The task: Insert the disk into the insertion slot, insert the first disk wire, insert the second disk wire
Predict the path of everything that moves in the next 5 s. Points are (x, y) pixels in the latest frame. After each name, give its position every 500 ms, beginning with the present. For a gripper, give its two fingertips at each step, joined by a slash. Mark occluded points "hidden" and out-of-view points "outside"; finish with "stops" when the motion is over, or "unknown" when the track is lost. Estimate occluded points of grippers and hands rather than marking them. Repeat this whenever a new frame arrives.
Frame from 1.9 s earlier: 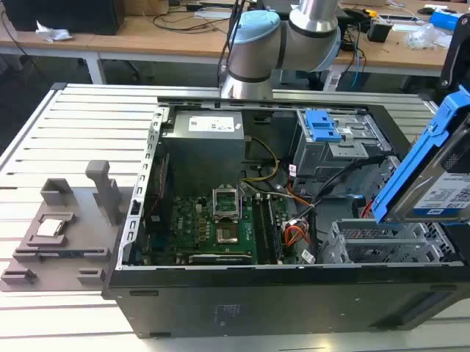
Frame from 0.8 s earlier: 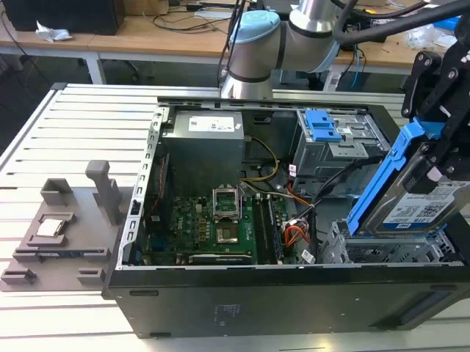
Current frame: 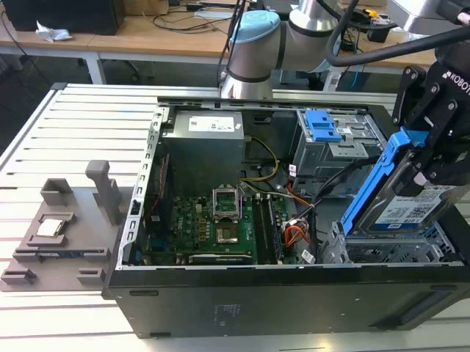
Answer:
hard disk in blue caddy: (410, 187) (407, 191) (403, 195) (398, 202) (392, 208) (389, 212) (387, 214) (382, 223) (375, 235) (371, 242) (371, 242)
gripper: (395, 171)/(406, 190) (391, 174)/(402, 192) (388, 179)/(398, 198) (383, 187)/(392, 206) (378, 195)/(387, 213) (375, 200)/(384, 218) (375, 200)/(384, 218) (374, 198)/(385, 221) (374, 199)/(384, 220) (378, 209)/(379, 210) (378, 210)/(379, 210)

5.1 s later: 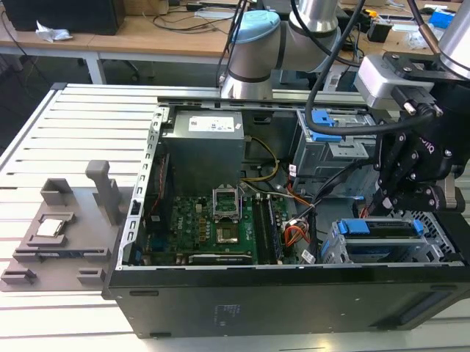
gripper: (378, 210)/(379, 210) (378, 210)/(378, 210) (391, 210)/(391, 210) (400, 197)/(400, 197) (399, 194)/(399, 194) (401, 193)/(401, 193) (398, 189)/(403, 197) (398, 188)/(405, 199) (399, 188)/(408, 200) (407, 187)/(416, 198) (410, 189)/(420, 200)

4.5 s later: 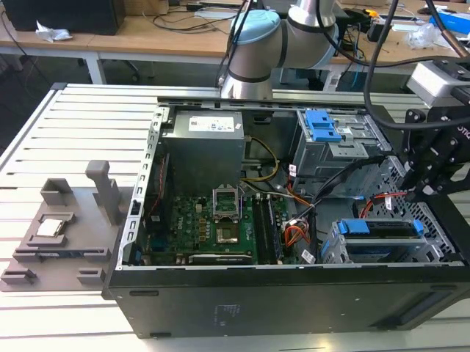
multicolored disk power wire: (389, 195) (389, 195) (389, 196) (389, 196) (387, 198) (385, 200) (383, 202) stops
gripper: (407, 187)/(416, 198) (410, 189)/(420, 200) (411, 189)/(421, 200) (414, 193)/(417, 197) (416, 191)/(419, 195) (405, 193)/(408, 197) (406, 201)/(410, 205) (405, 203)/(408, 207) (404, 203)/(407, 208) (403, 203)/(406, 207) (401, 200)/(403, 204)

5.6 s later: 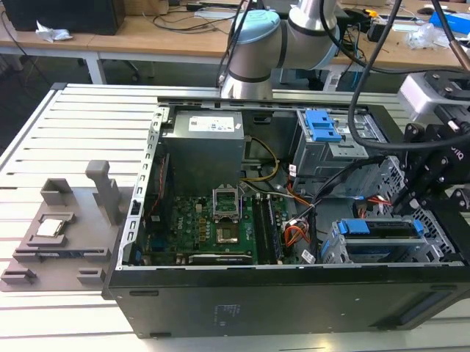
gripper: (402, 205)/(404, 209) (404, 209)/(406, 214) (402, 211)/(405, 216) (401, 213)/(404, 217) (401, 213)/(403, 218) (400, 214)/(402, 219) (399, 214)/(401, 219) (398, 215)/(400, 219) (396, 217)/(398, 221) (396, 213)/(400, 223) (405, 207)/(405, 207)

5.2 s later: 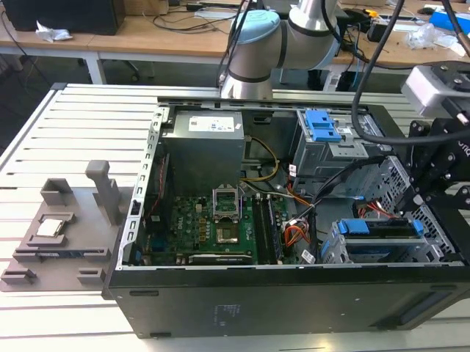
gripper: (407, 204)/(407, 205) (409, 202)/(409, 203) (409, 202)/(409, 203) (406, 198)/(411, 207) (392, 195)/(397, 204) (368, 190)/(372, 198) (361, 192)/(365, 200) (360, 196)/(364, 203) (359, 198)/(364, 205) (363, 205)/(368, 212) (365, 207)/(367, 210)

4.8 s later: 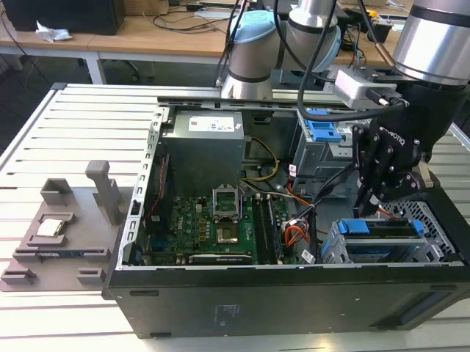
red disk data wire with black plug: (360, 210) (360, 210) (363, 210) (366, 211) (368, 211) stops
gripper: (363, 205)/(368, 212) (366, 208)/(366, 208) (372, 208)/(372, 208) (381, 211)/(382, 211) (387, 213)/(387, 214) (387, 216)/(388, 217) (390, 216)/(391, 217) stops

